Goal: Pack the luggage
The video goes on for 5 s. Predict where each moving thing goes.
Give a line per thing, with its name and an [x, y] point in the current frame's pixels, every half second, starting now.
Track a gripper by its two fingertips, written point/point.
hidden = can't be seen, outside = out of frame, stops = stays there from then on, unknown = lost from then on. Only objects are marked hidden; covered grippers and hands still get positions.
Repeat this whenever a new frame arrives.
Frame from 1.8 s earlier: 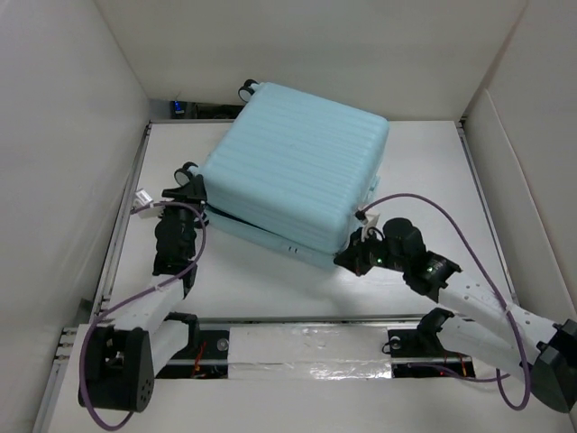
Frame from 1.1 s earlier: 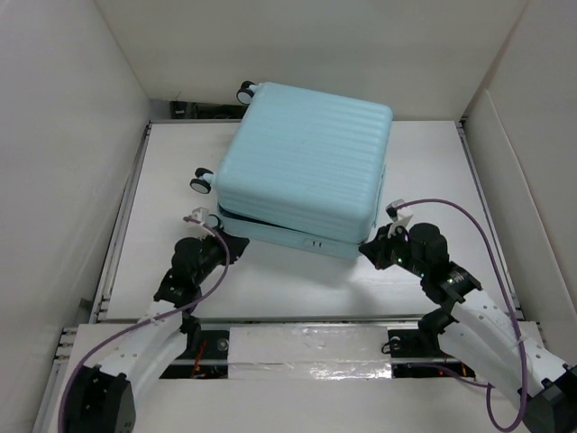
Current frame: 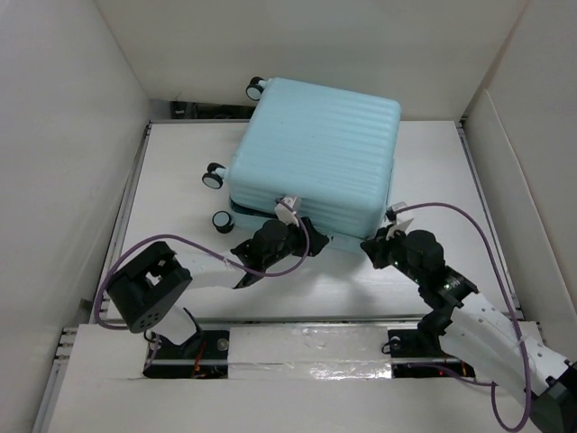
light blue suitcase: [313, 165] [317, 167] [321, 169] [321, 169] [322, 168] [325, 169] [334, 173] [342, 177] [351, 178] [373, 181] [375, 181]
robot's left gripper: [317, 235]/[327, 237] [325, 236]/[338, 239] [249, 198]/[264, 191] [208, 181]/[222, 163] [220, 176]/[231, 159] [222, 171]/[231, 156] [239, 199]/[253, 189] [257, 217]/[274, 210] [260, 215]/[279, 207] [287, 203]/[317, 202] [238, 159]/[266, 159]
robot's right gripper: [359, 244]/[359, 244] [339, 241]/[339, 241] [336, 250]/[336, 250] [335, 250]/[335, 250] [334, 251]/[334, 251] [335, 249]/[335, 249] [353, 244]/[353, 244] [296, 259]/[296, 259] [289, 254]/[289, 254] [335, 267]/[335, 267] [338, 270]/[338, 270]

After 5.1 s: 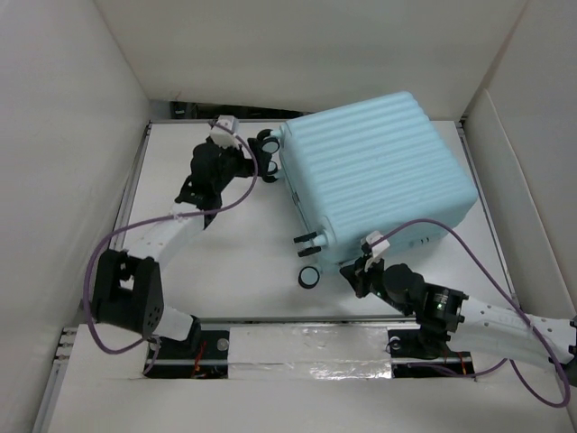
light blue suitcase: [375, 181] [375, 181] [373, 182] [348, 174] [342, 172] stops
robot's left gripper: [242, 150]/[271, 154] [260, 134]/[282, 144] [261, 132]/[280, 142] [225, 165]/[244, 161] [213, 184]/[226, 178] [294, 231]/[313, 242] [307, 218]/[332, 233] [302, 232]/[330, 249] [310, 233]/[328, 246] [305, 232]/[323, 244] [320, 227]/[333, 237]
robot's right gripper: [338, 270]/[338, 270] [336, 271]/[336, 271] [335, 270]/[335, 270] [349, 245]/[349, 245] [349, 245]/[349, 245] [347, 258]/[357, 252] [341, 254]/[349, 249] [339, 252]/[347, 248] [337, 251]/[342, 248] [333, 250]/[336, 248] [330, 257]/[330, 257]

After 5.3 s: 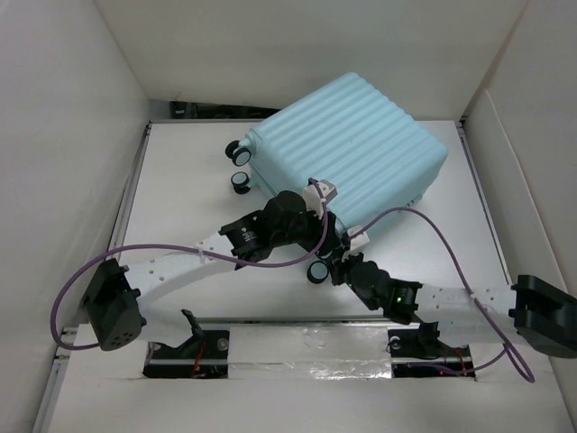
light blue suitcase: [343, 170] [342, 171] [341, 171] [340, 173] [340, 175] [340, 175] [337, 176] [323, 169] [305, 162] [296, 161] [297, 161]
robot's left gripper: [328, 231]/[341, 241] [317, 223]/[342, 239] [202, 120]/[232, 113] [207, 147]/[239, 154] [231, 161]/[253, 169] [228, 152]/[248, 160] [229, 169]/[249, 173] [228, 211]/[243, 211] [249, 213]/[257, 213] [289, 223]/[293, 226] [315, 230]/[332, 241]
robot's right gripper: [321, 256]/[321, 256] [307, 245]/[307, 245] [314, 253]/[314, 253] [313, 257]/[313, 257] [310, 259]/[310, 259] [310, 259]/[310, 259] [329, 256]/[329, 256] [342, 243]/[342, 243] [330, 239]/[330, 239] [317, 236]/[317, 236] [322, 248]/[337, 244]

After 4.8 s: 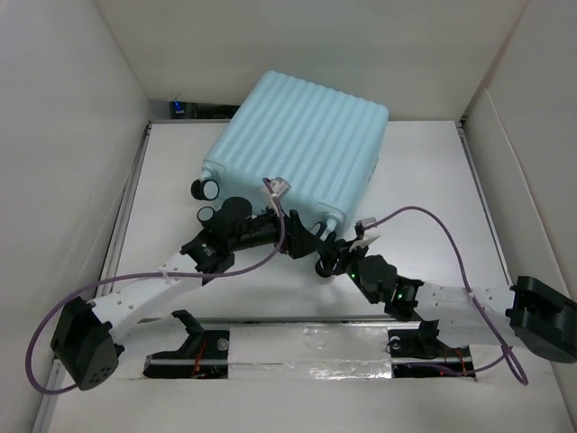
light blue suitcase: [297, 161] [299, 160] [306, 160] [312, 159] [318, 158] [319, 158] [319, 157] [320, 155] [320, 154] [325, 158] [329, 160]
robot's left gripper: [309, 231]/[324, 242] [319, 225]/[333, 234] [342, 219]/[353, 224] [377, 197]/[397, 207] [217, 195]/[248, 188] [238, 212]/[263, 212] [244, 207]/[260, 209] [246, 205]/[262, 206] [245, 205]/[262, 206] [260, 213]/[276, 213] [272, 219]/[286, 216]
robot's right gripper: [318, 244]/[329, 241] [317, 254]/[330, 250] [328, 250]/[347, 245] [336, 256]/[336, 256] [332, 237]/[332, 237] [349, 242]/[362, 242] [359, 231]/[377, 233] [359, 222]/[371, 222] [364, 219]/[364, 219] [312, 232]/[312, 232] [287, 232]/[287, 232]

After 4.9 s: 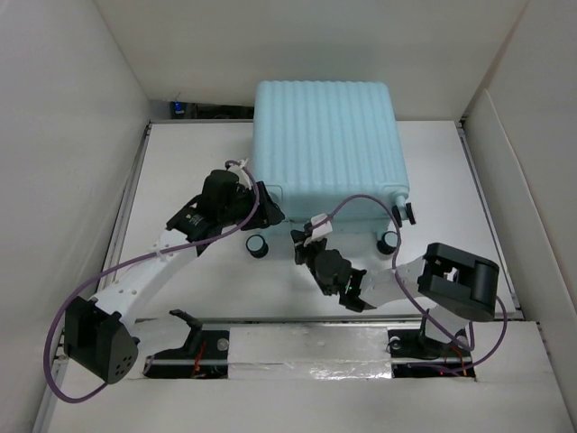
light blue suitcase: [328, 160] [333, 161] [337, 161] [338, 161] [339, 161] [339, 161] [340, 158] [341, 156] [348, 155] stops
robot's left gripper: [270, 218]/[285, 216] [282, 224]/[296, 221] [285, 224]/[306, 224] [253, 223]/[259, 223] [265, 236]/[278, 236] [266, 228]/[280, 229] [270, 220]/[274, 220] [264, 217]/[268, 218] [262, 216]/[265, 217] [276, 228]/[290, 234] [289, 221]/[293, 222]
robot's right gripper: [290, 230]/[290, 230] [259, 234]/[259, 234] [255, 251]/[270, 243] [284, 270]/[285, 270] [290, 245]/[315, 231] [272, 227]/[301, 214] [268, 217]/[287, 210] [273, 218]/[291, 213] [296, 227]/[312, 221] stops

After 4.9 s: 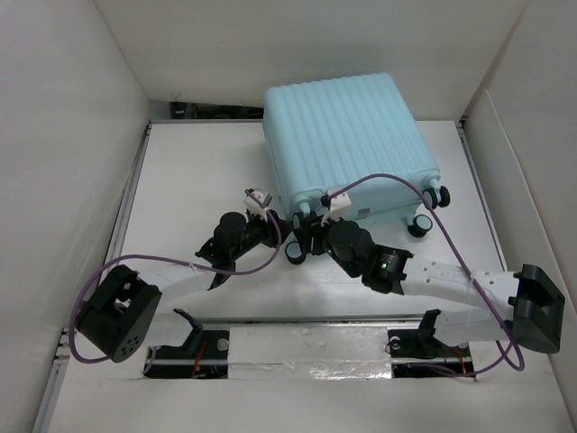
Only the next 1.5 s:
light blue suitcase: [349, 154] [350, 154] [348, 155] [336, 163]
robot's left gripper: [285, 220]/[293, 223] [284, 218]/[287, 219] [278, 208]/[282, 208] [190, 189]/[213, 174]
robot's right gripper: [297, 227]/[313, 222] [305, 228]/[321, 223] [303, 236]/[318, 230] [265, 243]/[279, 234]

